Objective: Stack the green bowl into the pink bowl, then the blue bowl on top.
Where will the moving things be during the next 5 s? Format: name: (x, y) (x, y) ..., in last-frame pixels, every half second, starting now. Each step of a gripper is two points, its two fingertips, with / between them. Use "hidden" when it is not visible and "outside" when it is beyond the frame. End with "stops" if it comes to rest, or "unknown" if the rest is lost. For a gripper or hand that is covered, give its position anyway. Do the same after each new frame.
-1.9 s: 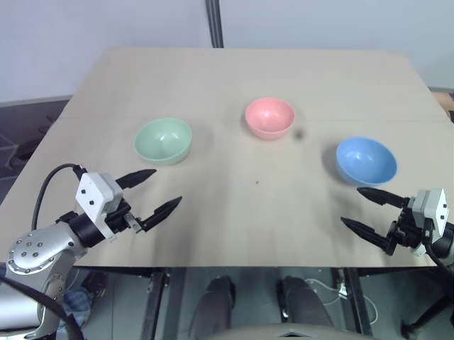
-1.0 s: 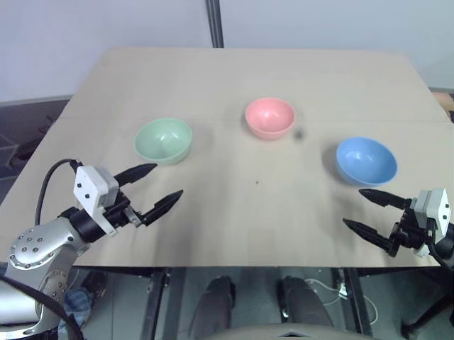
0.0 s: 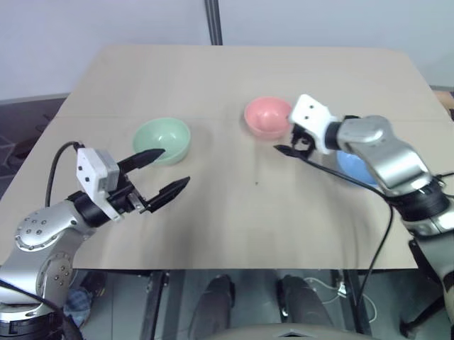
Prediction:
pink bowl: (270, 118) (268, 118) (260, 113) (270, 166) (274, 177) stops
green bowl: (163, 141) (163, 141) (163, 141) (163, 141) (163, 141) (163, 141) (161, 140) (163, 143) (156, 139) (161, 138) (175, 136)
left gripper: (165, 150)/(190, 177) (167, 147)/(193, 176) (167, 148)/(192, 178) (169, 153)/(193, 183) (170, 153)/(194, 182) (162, 145)/(186, 173) (143, 131)/(169, 156) (157, 135)/(177, 161) (164, 123)/(182, 153) (165, 140)/(181, 168) (175, 150)/(185, 167)
right gripper: (291, 122)/(273, 146) (262, 130)/(252, 147) (258, 130)/(253, 136) (274, 187)/(268, 196) (268, 188)/(268, 208) (299, 171)/(297, 196) (376, 148)/(364, 170) (358, 140)/(347, 168) (350, 140)/(341, 168) stops

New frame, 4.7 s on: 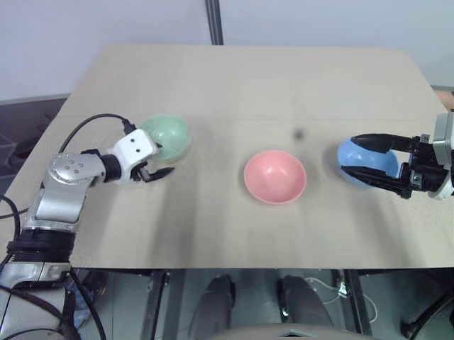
green bowl: (161, 138) (185, 135) (217, 134) (272, 141) (278, 152) (275, 170) stops
blue bowl: (366, 161) (366, 161) (366, 161) (366, 161) (366, 161) (366, 161) (366, 161) (362, 159) (344, 149) (325, 138) (290, 145)
left gripper: (162, 146)/(175, 168) (184, 153)/(191, 167) (211, 160)/(214, 167) (252, 168)/(249, 171) (259, 168)/(254, 173) (254, 144)/(247, 158) (195, 118)/(196, 134) (159, 119)/(160, 136) (161, 125)/(162, 142) (164, 131)/(164, 149) (169, 131)/(168, 148)
right gripper: (351, 139)/(340, 167) (352, 141)/(342, 168) (351, 142)/(341, 169) (346, 139)/(335, 167) (345, 139)/(334, 166) (343, 143)/(333, 169) (340, 152)/(331, 176) (340, 158)/(332, 178) (329, 160)/(322, 175) (318, 162)/(312, 172) (281, 158)/(280, 173)

